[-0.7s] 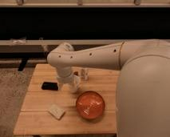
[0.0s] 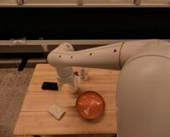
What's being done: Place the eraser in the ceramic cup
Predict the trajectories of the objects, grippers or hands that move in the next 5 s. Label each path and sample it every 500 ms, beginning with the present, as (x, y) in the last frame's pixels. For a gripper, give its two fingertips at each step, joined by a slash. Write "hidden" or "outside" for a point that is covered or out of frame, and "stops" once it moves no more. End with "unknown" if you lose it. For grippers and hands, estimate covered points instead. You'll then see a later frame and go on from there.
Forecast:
robot's right gripper: (60, 90)/(77, 89) (60, 90)/(77, 89) (60, 90)/(77, 89) (60, 90)/(77, 89) (55, 91)/(71, 86) (39, 91)/(53, 82) (39, 88)/(50, 78) (43, 88)/(53, 79) (42, 90)/(52, 81) (42, 91)/(51, 82) (46, 89)/(50, 85)

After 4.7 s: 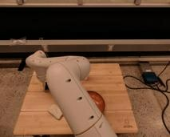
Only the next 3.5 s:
black eraser: (51, 86) (50, 83) (50, 79) (53, 71) (64, 66) (69, 69) (71, 73) (73, 75)
robot's right gripper: (43, 91)/(52, 83) (47, 87)/(49, 85) (44, 81)/(46, 80) (46, 69)/(48, 68) (60, 62)/(62, 61) (65, 66)/(69, 65) (62, 72)/(74, 69) (63, 73)/(77, 70)

